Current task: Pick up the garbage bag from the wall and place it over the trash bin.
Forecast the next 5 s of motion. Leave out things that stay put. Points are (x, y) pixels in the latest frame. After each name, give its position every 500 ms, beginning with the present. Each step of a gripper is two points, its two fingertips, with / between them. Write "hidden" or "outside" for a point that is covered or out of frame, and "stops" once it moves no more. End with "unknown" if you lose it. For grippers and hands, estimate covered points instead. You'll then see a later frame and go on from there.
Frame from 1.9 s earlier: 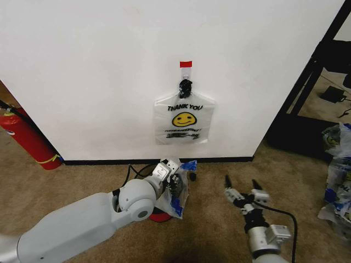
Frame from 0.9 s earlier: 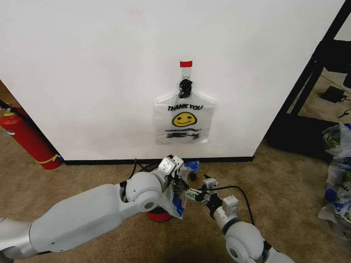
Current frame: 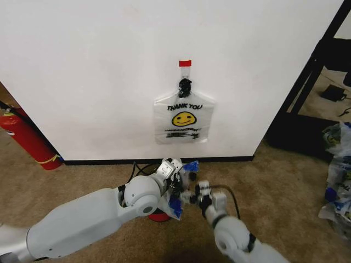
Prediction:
clear smiley bag with blue tape: (175, 191) (175, 192) (174, 191) (174, 190) (175, 189) (176, 188) (181, 185) (183, 181) stops
red trash bin with black rim: (159, 196) (159, 196) (159, 196) (160, 196) (160, 196) (162, 196) (169, 192) (180, 195) stops
robot's left gripper: (178, 171)/(178, 171) (178, 170)/(178, 170) (176, 170)/(176, 170) (176, 173)/(176, 173) (176, 174)/(176, 174) (174, 172)/(174, 172) (171, 166)/(171, 166) (157, 163)/(157, 163) (148, 166)/(148, 166) (146, 159)/(153, 165) (164, 147)/(179, 168)
robot's right gripper: (200, 180)/(181, 183) (193, 173)/(175, 176) (190, 177)/(172, 179) (187, 179)/(170, 180) (181, 181)/(174, 182) (179, 180)/(179, 180) (189, 175)/(189, 175) (204, 178)/(204, 178) (205, 175)/(205, 175) stops

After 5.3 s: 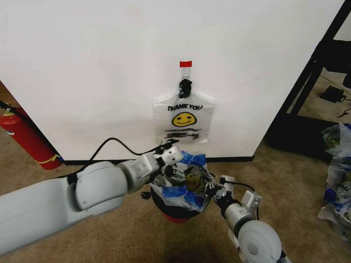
clear smiley bag with blue tape: (181, 181) (181, 182) (181, 183) (181, 184) (180, 183) (180, 182) (181, 178) (184, 173) stops
red trash bin with black rim: (179, 193) (179, 194) (179, 194) (179, 194) (179, 192) (178, 190) (181, 185) (187, 177) (190, 176) (191, 176) (193, 176)
robot's left gripper: (178, 142)/(191, 165) (185, 150)/(194, 168) (189, 156)/(192, 161) (194, 152)/(194, 152) (176, 149)/(176, 149) (162, 151)/(162, 151) (152, 160)/(152, 160) (151, 171)/(151, 171) (146, 155)/(153, 160) (131, 143)/(150, 156) (162, 135)/(184, 151)
robot's right gripper: (204, 176)/(204, 176) (205, 176)/(204, 176) (204, 177)/(204, 177) (203, 178)/(203, 178) (198, 177)/(197, 177) (203, 172)/(202, 172) (207, 167)/(207, 167) (212, 165)/(212, 165) (214, 167)/(213, 167) (216, 167)/(216, 167) (217, 168)/(217, 168)

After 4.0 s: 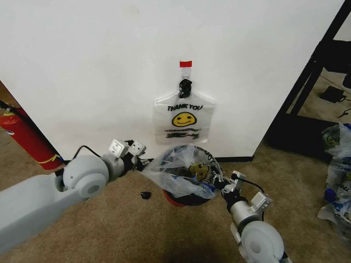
clear smiley bag with blue tape: (184, 171) (185, 171) (185, 171) (187, 173) (188, 174) (188, 174) (188, 173) (189, 172) (188, 176) (188, 178) (189, 179)
robot's left gripper: (144, 152)/(152, 158) (132, 142)/(151, 154) (169, 145)/(191, 162) (173, 164)/(191, 178) (173, 170)/(184, 180) (175, 172)/(183, 180) (177, 180)/(177, 180) (178, 190)/(178, 190) (175, 206)/(175, 206) (180, 213)/(180, 213) (180, 211)/(180, 211)

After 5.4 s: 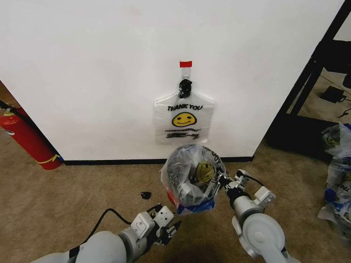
clear smiley bag with blue tape: (194, 179) (196, 179) (195, 180) (194, 180) (193, 180) (191, 182) (188, 183) (185, 184) (189, 184) (193, 181) (196, 180)
red trash bin with black rim: (195, 178) (197, 178) (196, 178) (195, 178) (194, 178) (192, 178) (189, 178) (186, 178) (189, 178) (194, 177) (197, 177)
robot's left gripper: (173, 214)/(180, 222) (165, 179)/(184, 193) (195, 160)/(202, 166) (194, 171)/(194, 171) (190, 177)/(190, 178) (187, 180)/(187, 180) (188, 184)/(188, 184) (187, 185)/(187, 185) (192, 179)/(192, 179) (196, 166)/(196, 166) (179, 177)/(188, 186)
robot's right gripper: (219, 168)/(219, 168) (221, 168)/(220, 168) (218, 168)/(218, 168) (219, 168)/(218, 168) (217, 168)/(216, 168) (215, 167)/(215, 167) (213, 168)/(213, 167) (211, 168)/(211, 168) (215, 170)/(214, 170) (218, 169)/(218, 169) (221, 169)/(221, 169)

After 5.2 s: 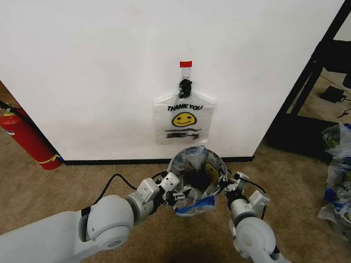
clear smiley bag with blue tape: (196, 180) (196, 180) (197, 181) (197, 181) (196, 179) (195, 180) (193, 180) (193, 180) (193, 181) (188, 184) (179, 189)
red trash bin with black rim: (197, 177) (197, 177) (198, 178) (199, 178) (197, 178) (196, 178) (194, 179) (192, 180) (193, 181) (188, 184) (179, 188)
robot's left gripper: (177, 176)/(189, 189) (178, 179)/(196, 199) (184, 195)/(203, 216) (195, 197)/(209, 212) (197, 203)/(201, 207) (200, 214)/(200, 214) (198, 215)/(198, 216) (196, 215)/(196, 216) (193, 212)/(204, 224) (159, 176)/(181, 186) (140, 168)/(162, 172)
robot's right gripper: (222, 169)/(221, 169) (222, 170)/(222, 170) (223, 170)/(223, 170) (222, 170)/(222, 170) (222, 170)/(221, 170) (220, 171)/(220, 171) (218, 172)/(218, 172) (217, 173)/(216, 173) (218, 172)/(218, 172) (208, 176)/(208, 176) (200, 180)/(200, 179)

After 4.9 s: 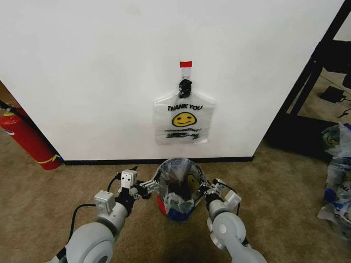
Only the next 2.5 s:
robot's left gripper: (138, 168)/(160, 172) (142, 169)/(164, 172) (144, 171)/(166, 174) (140, 170)/(163, 173) (117, 164)/(139, 164) (87, 177)/(113, 175)
robot's right gripper: (202, 179)/(202, 179) (199, 181)/(199, 181) (206, 182)/(198, 178) (217, 181)/(201, 174) (246, 170)/(223, 169) (269, 190)/(240, 189)

